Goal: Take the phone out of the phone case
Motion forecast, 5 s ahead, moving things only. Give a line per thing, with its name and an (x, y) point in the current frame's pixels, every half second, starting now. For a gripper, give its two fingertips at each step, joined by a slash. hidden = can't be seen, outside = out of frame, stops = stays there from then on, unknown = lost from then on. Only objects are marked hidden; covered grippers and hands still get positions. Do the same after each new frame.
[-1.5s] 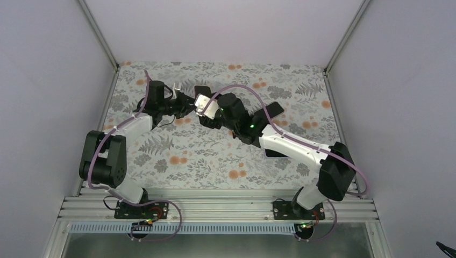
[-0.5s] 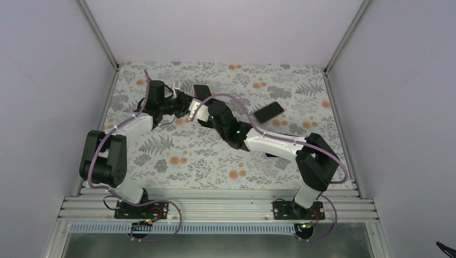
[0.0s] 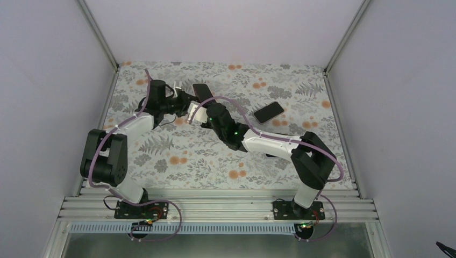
black phone: (205, 97) (205, 98) (205, 98) (213, 84) (215, 82) (213, 85) (211, 86) (210, 87) (210, 87) (213, 75) (212, 63)
translucent beige phone case: (205, 97) (204, 98) (202, 99) (192, 100) (186, 99) (182, 97) (175, 98) (172, 99) stops
robot's left gripper: (201, 102)/(202, 101) (200, 106)/(200, 104) (200, 104)/(201, 103) (186, 105)/(188, 104) (185, 104)/(186, 103) (175, 101)/(177, 101) (170, 100)/(171, 100) (168, 103)/(169, 102) (161, 102)/(168, 100) (154, 83)/(166, 79) (161, 53)/(170, 47)
robot's right gripper: (204, 105)/(206, 101) (206, 106)/(207, 105) (208, 104)/(209, 103) (223, 83)/(224, 82) (222, 88)/(223, 87) (221, 90)/(221, 89) (220, 92)/(220, 91) (219, 93)/(219, 92) (218, 93)/(219, 92) (222, 83)/(222, 82) (221, 63)/(222, 63)

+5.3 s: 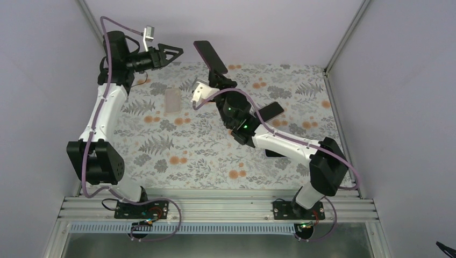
black phone: (210, 57) (208, 62) (206, 67) (203, 72) (197, 76) (182, 94) (172, 123) (172, 136) stops
robot's left gripper: (177, 55)/(182, 51) (192, 64)/(196, 60) (196, 66)/(199, 62) (198, 67)/(198, 66) (191, 67)/(191, 67) (178, 92)/(179, 92) (167, 119)/(168, 119) (169, 129)/(170, 129) (168, 129)/(170, 128) (165, 126)/(169, 125) (151, 116)/(166, 116)
robot's right gripper: (213, 68)/(213, 68) (212, 76)/(212, 76) (206, 82)/(206, 82) (204, 90)/(205, 88) (200, 96)/(208, 80) (196, 106)/(209, 83) (200, 107)/(212, 85) (200, 107)/(213, 85) (201, 107)/(213, 85) (201, 107)/(213, 85) (208, 103)/(223, 82)

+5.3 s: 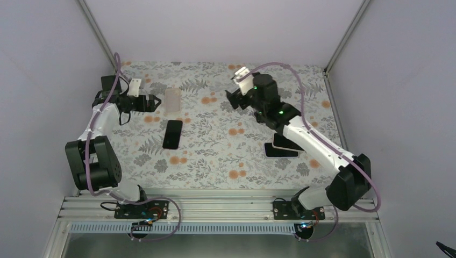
black phone in pink case: (269, 112) (268, 112) (267, 111) (264, 109) (256, 108) (252, 111) (251, 113) (253, 115) (247, 121) (238, 127) (231, 131)
robot's left gripper: (143, 100)/(161, 102) (140, 89)/(159, 90) (140, 90)/(159, 91) (139, 89)/(159, 90) (140, 90)/(159, 91) (142, 91)/(161, 92) (142, 91)/(161, 92) (144, 88)/(163, 90) (160, 87)/(177, 96) (187, 99)/(197, 112) (208, 121)/(212, 131)
robot's right gripper: (227, 91)/(247, 76) (260, 97)/(279, 100) (265, 103)/(281, 112) (261, 104)/(276, 112) (239, 103)/(256, 104) (240, 115)/(254, 106) (246, 121)/(256, 109) (251, 120)/(258, 110) (251, 128)/(254, 115) (242, 133)/(242, 118) (236, 138)/(232, 123)

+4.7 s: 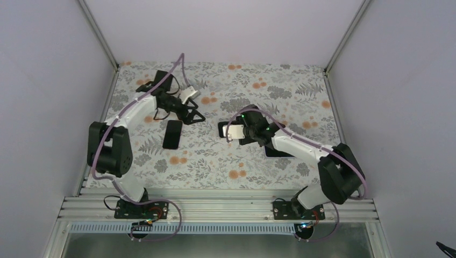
black phone in pink case: (234, 129) (229, 132) (225, 132) (223, 123) (220, 93) (220, 72) (221, 71) (221, 72) (222, 73) (224, 77) (226, 82)
robot's left gripper: (198, 107)/(205, 119) (212, 124)/(214, 133) (218, 133)/(218, 135) (214, 121)/(215, 122) (210, 96)/(211, 98) (208, 79)/(209, 80) (210, 80)/(209, 81) (210, 82)/(210, 84) (211, 83)/(211, 84) (212, 80)/(213, 86) (208, 88)/(208, 100)
robot's right gripper: (240, 135)/(238, 120) (234, 140)/(230, 125) (233, 140)/(228, 126) (228, 132)/(226, 110) (228, 99)/(239, 74) (234, 82)/(242, 65) (233, 75)/(234, 69) (225, 72)/(226, 70) (224, 71)/(225, 70) (226, 70)/(226, 69) (229, 77)/(229, 76)

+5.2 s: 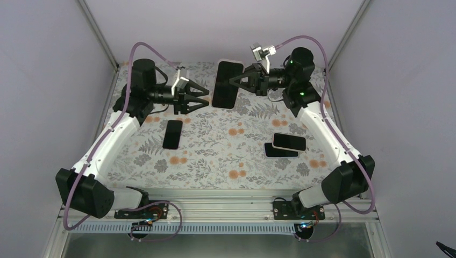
black phone in pink case: (227, 84) (228, 83) (229, 82) (230, 78) (229, 77) (227, 83) (231, 75) stops
robot's left gripper: (209, 93)/(208, 103) (212, 98)/(211, 107) (212, 97)/(212, 103) (212, 96)/(212, 101) (211, 91)/(211, 95) (209, 86)/(210, 88) (210, 93)/(210, 99) (212, 91)/(212, 97) stops
robot's right gripper: (230, 79)/(230, 79) (230, 80)/(230, 79) (231, 79)/(230, 78) (231, 76)/(231, 75) (231, 73)/(231, 72) (229, 79)/(229, 78) (233, 71)/(233, 70) stops

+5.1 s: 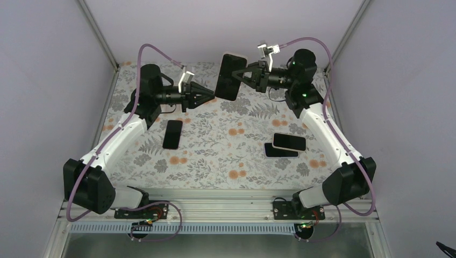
black phone in pink case: (231, 77) (229, 84) (227, 92) (229, 92) (233, 83) (233, 82) (234, 81) (234, 80) (227, 85) (223, 90) (222, 93)
robot's left gripper: (214, 93)/(214, 96) (214, 93)/(214, 94) (212, 88)/(213, 90) (208, 85)/(210, 92) (212, 94)/(210, 106) (218, 95)/(216, 106) (217, 93)/(217, 101) (215, 91)/(217, 97) (216, 90)/(216, 96) (216, 91)/(216, 96) (217, 96)/(216, 100)
robot's right gripper: (232, 73)/(232, 73) (232, 73)/(232, 72) (229, 83)/(229, 82) (231, 86)/(231, 85) (236, 75)/(236, 75) (236, 76)/(236, 75) (236, 76)/(236, 75) (236, 76)/(236, 75) (228, 81)/(228, 81) (224, 87)/(224, 87) (222, 90)/(222, 89)

